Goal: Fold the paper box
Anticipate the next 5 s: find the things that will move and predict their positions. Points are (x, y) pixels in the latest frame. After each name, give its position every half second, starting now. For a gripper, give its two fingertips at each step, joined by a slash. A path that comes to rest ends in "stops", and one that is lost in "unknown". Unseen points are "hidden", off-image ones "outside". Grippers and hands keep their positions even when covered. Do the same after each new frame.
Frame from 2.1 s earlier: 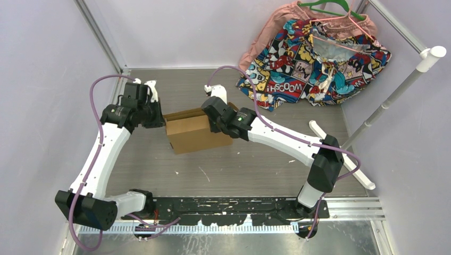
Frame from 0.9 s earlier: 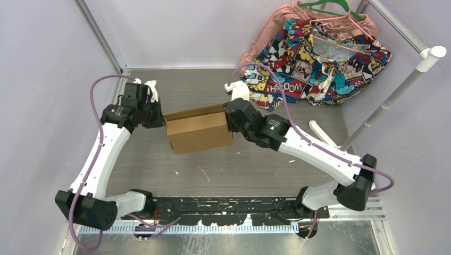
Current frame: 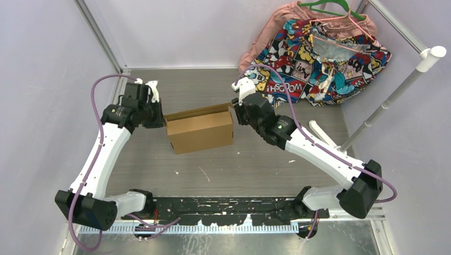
robot's right gripper: (238, 110)/(244, 107) (236, 110)/(241, 107) (237, 109)/(241, 106) (235, 106)/(238, 104) stops

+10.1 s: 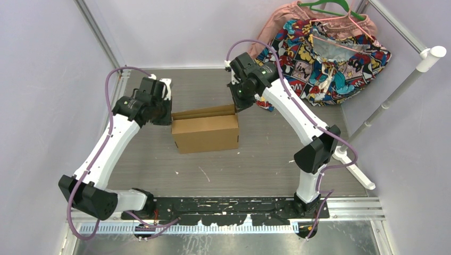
robot's left gripper: (171, 122)/(172, 122) (171, 122)/(171, 122) (171, 122)/(172, 122) (172, 122)/(172, 122) (171, 122)/(172, 122) (172, 122)/(173, 122) (172, 123)/(173, 123) (170, 123)/(173, 123) (168, 123)/(171, 123) (166, 121)/(167, 121) (193, 130)/(194, 130)

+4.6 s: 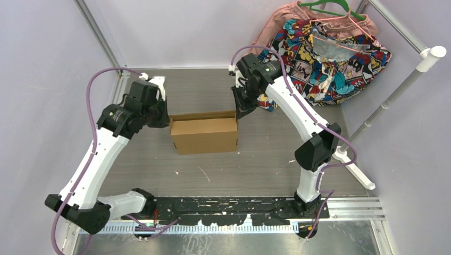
robot's left gripper: (168, 120)/(170, 120) (197, 132)/(198, 132) (205, 132)/(205, 133) (203, 129)/(205, 129) stops
robot's right gripper: (237, 118)/(238, 118) (238, 118)/(238, 118) (237, 119)/(238, 119) (237, 118)/(238, 118) (237, 118)/(238, 118) (238, 118)/(238, 118) (240, 116)/(245, 115) (248, 112)/(257, 108) (244, 111)/(250, 107) (240, 113)/(245, 109) (240, 115)/(243, 112)

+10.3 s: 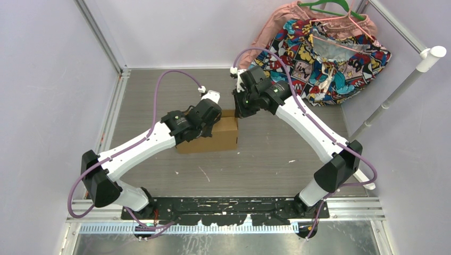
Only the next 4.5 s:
brown cardboard box: (205, 131) (204, 132) (204, 133) (203, 134) (202, 135) (201, 136) (201, 138) (201, 141) stops
robot's left gripper: (206, 128)/(207, 128) (206, 128)/(207, 128) (206, 128)/(207, 128) (206, 129)/(208, 130) (201, 124)/(203, 125) (180, 111)/(183, 111) (176, 121)/(178, 121) (177, 128)/(179, 128) stops
robot's right gripper: (236, 116)/(236, 116) (235, 116)/(235, 116) (234, 119)/(235, 118) (234, 120)/(234, 120) (233, 121)/(234, 121) (234, 124)/(234, 124) (234, 125)/(234, 125) (234, 129)/(239, 127) (226, 140)/(231, 137) (210, 147)/(213, 146)

